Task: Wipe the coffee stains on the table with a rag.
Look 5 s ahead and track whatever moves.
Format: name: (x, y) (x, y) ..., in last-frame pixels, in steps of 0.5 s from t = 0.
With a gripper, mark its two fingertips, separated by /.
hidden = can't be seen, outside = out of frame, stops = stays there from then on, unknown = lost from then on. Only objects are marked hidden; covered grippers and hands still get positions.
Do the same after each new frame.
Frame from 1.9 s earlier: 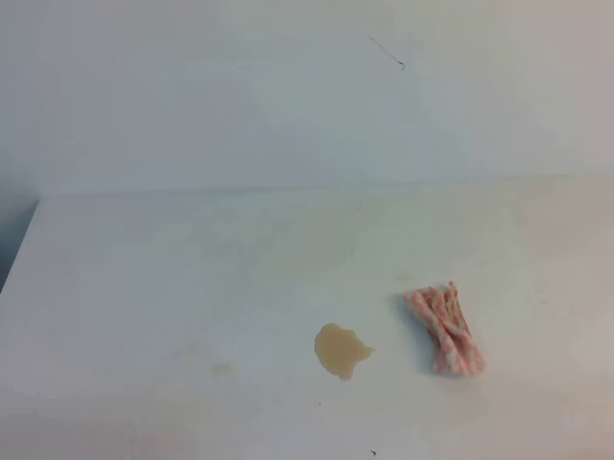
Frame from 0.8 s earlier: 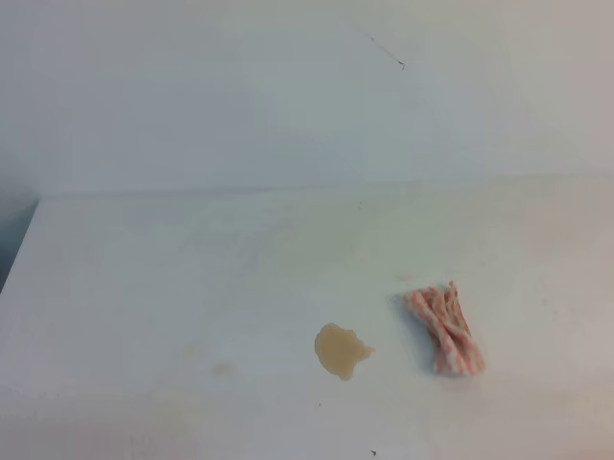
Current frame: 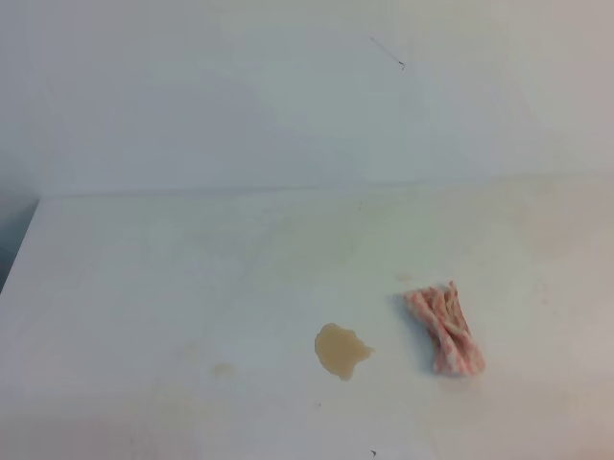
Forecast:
pink and white rag: (446, 330) (446, 330) (446, 330) (446, 330) (446, 330) (446, 330) (446, 330) (440, 322) (372, 337) (297, 361) (369, 330)
black robot gripper: outside outside outside outside (595, 150)/(597, 126) (519, 249)/(516, 229) (455, 339)/(445, 322) (439, 352)/(420, 333) (375, 353)/(361, 326) (315, 362)/(308, 325) (401, 328)/(383, 295)

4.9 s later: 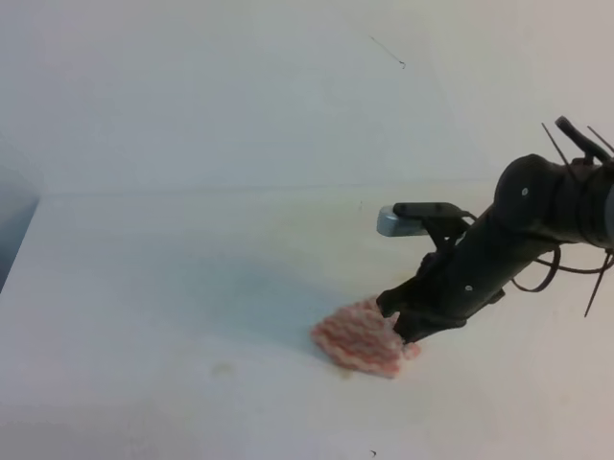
pink and white rag: (365, 338) (388, 297) (357, 338) (350, 355) (436, 307) (501, 294) (474, 315) stops
black robot gripper: (401, 339)/(381, 306) (403, 283)/(393, 252) (385, 318)/(375, 287) (390, 334)/(379, 303) (473, 296)/(465, 268) (525, 275)/(521, 251) (488, 250)/(485, 236) (575, 184)/(572, 161) outside outside outside

